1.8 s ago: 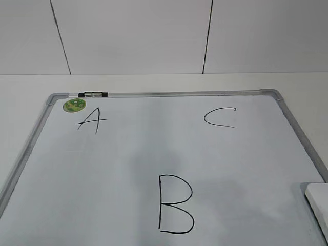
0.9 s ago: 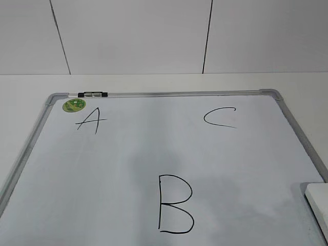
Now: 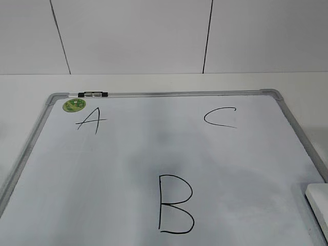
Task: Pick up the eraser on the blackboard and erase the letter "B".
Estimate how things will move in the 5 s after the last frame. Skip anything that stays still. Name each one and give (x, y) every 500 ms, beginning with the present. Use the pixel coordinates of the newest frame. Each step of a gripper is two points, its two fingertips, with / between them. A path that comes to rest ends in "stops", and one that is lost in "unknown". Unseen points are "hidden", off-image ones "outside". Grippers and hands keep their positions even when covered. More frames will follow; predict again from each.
robot's left gripper: outside outside (13, 129)/(26, 128) (33, 133)/(45, 133) (43, 135)/(55, 135) (47, 143)/(57, 144) (49, 143)/(52, 143) stops

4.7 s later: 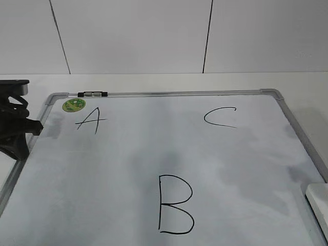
white board eraser: (324, 211) (324, 211) (324, 211) (324, 211) (324, 212) (324, 205) (318, 183) (285, 181) (232, 188) (207, 192) (196, 195)
robot's right gripper: outside outside (324, 218)/outside (320, 225)/outside (322, 226)/outside (322, 221)/outside (310, 177)/outside (266, 177)/(300, 175) (209, 185)/(240, 178) (179, 185)/(208, 177) (174, 194)/(204, 185)

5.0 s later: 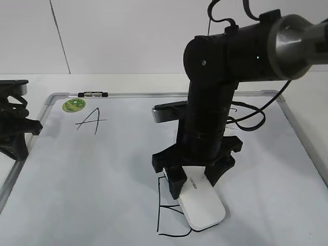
robot's right gripper: (174, 194)/(204, 185) (173, 193)/(204, 184) (174, 194)/(205, 184) (173, 194)/(206, 184) (166, 181)/(201, 171) (171, 164)/(203, 155) (196, 178)/(230, 169) (191, 173)/(224, 165) (183, 179)/(219, 170) (171, 183)/(206, 175) (171, 187)/(206, 179)

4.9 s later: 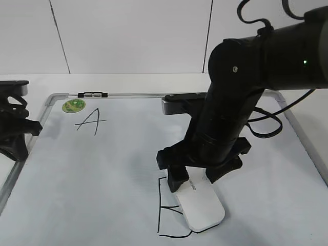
white board eraser: (195, 195) (195, 195) (194, 196) (194, 196) (194, 196) (194, 196) (198, 193) (190, 200) (169, 215) (175, 211) (201, 185)
robot's right gripper: (170, 187)/(205, 179) (172, 191)/(206, 182) (169, 189)/(202, 181) (171, 192)/(202, 184) (172, 202)/(205, 193) (174, 202)/(205, 194) (177, 201)/(207, 192) (171, 206)/(200, 196) (146, 240)/(175, 218) (165, 226)/(192, 203) (194, 181)/(221, 170)

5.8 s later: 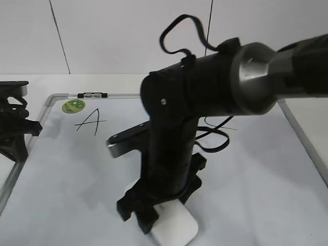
white board eraser: (162, 212) (169, 201) (177, 190) (205, 156) (237, 135) (286, 122) (304, 125) (299, 134) (298, 136) (296, 139) (294, 145)
robot's right gripper: (148, 227)/(176, 206) (135, 235)/(163, 208) (158, 204)/(185, 187) (193, 169)/(219, 160) (211, 139)/(239, 133) (275, 119)/(306, 120) (285, 126)/(315, 126) (281, 137)/(310, 136) (279, 140)/(308, 139) stops

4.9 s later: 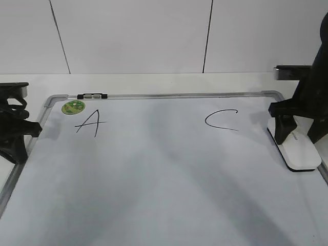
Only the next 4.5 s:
robot's left gripper: (49, 148)/(51, 148) (49, 148)/(51, 148) (48, 149)/(54, 149) (40, 129)/(53, 129) (10, 110)/(26, 111) outside outside stops
robot's right gripper: (279, 141)/(310, 140) (284, 125)/(316, 124) (275, 102)/(305, 104) (285, 70)/(318, 73) (306, 43)/outside outside outside stops

